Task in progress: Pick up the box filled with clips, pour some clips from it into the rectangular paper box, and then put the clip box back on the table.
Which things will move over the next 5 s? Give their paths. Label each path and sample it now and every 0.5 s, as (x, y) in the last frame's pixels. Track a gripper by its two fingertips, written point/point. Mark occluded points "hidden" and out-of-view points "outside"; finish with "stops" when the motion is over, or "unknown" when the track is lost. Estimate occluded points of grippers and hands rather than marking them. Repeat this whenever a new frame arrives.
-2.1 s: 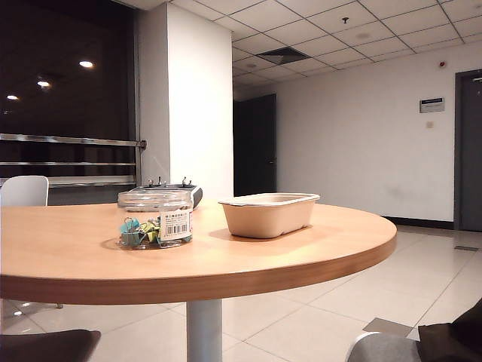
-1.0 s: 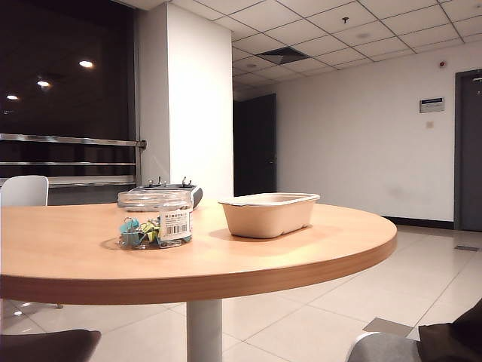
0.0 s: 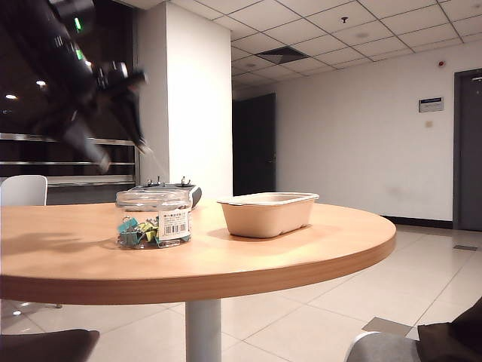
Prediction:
clear plastic clip jar: (155, 219) (153, 220) (150, 221) (149, 220) (152, 212) (155, 204) (173, 170) (226, 127) (269, 153) (273, 156) (277, 156)
colorful binder clips: (148, 232) (145, 234) (142, 235) (141, 235) (146, 228) (149, 220) (168, 186) (221, 140) (265, 160) (274, 163) (277, 167)
robot's left gripper: (112, 154)/(138, 143) (107, 201)/(143, 189) (117, 225)/(144, 219) (125, 224)/(138, 221) (127, 223)/(131, 223) (128, 223)/(130, 223) (149, 179)/(151, 178) (209, 127)/(210, 127) (249, 142)/(251, 143) (259, 128)/(260, 129) (275, 124)/(276, 126)

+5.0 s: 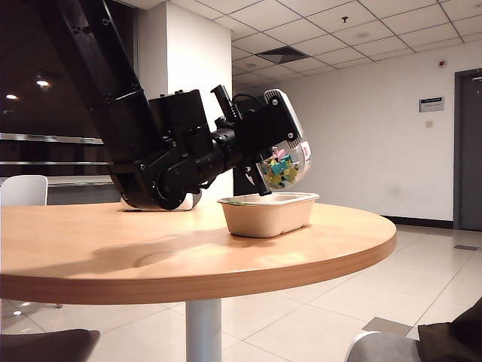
clear plastic clip jar: (277, 157) (270, 142) (270, 142) (267, 158) (266, 139) (264, 151) (263, 140) (248, 128) (174, 146) (124, 219) (124, 219)
colorful binder clips: (278, 168) (272, 153) (273, 154) (267, 171) (265, 151) (262, 173) (261, 207) stops
robot's left gripper: (276, 125)/(277, 127) (265, 108)/(266, 109) (259, 117)/(261, 118) (251, 139)/(253, 140) (251, 119)/(253, 119) (267, 119)/(267, 121) (254, 121)/(255, 122) (241, 109)/(242, 110) (173, 121)/(174, 121) (87, 194)/(111, 201) (86, 162)/(108, 167)

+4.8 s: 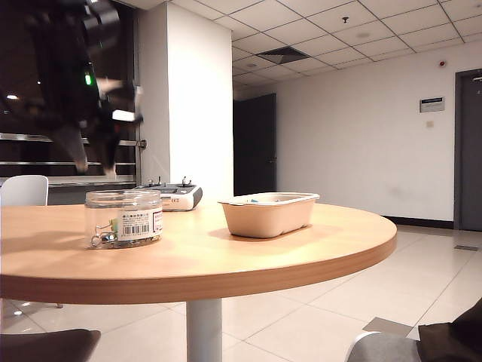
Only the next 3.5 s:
robot's left gripper: (85, 168)/(110, 174) (96, 115)/(97, 115) (83, 56)/(85, 55) (23, 18)/(25, 18) outside outside outside outside

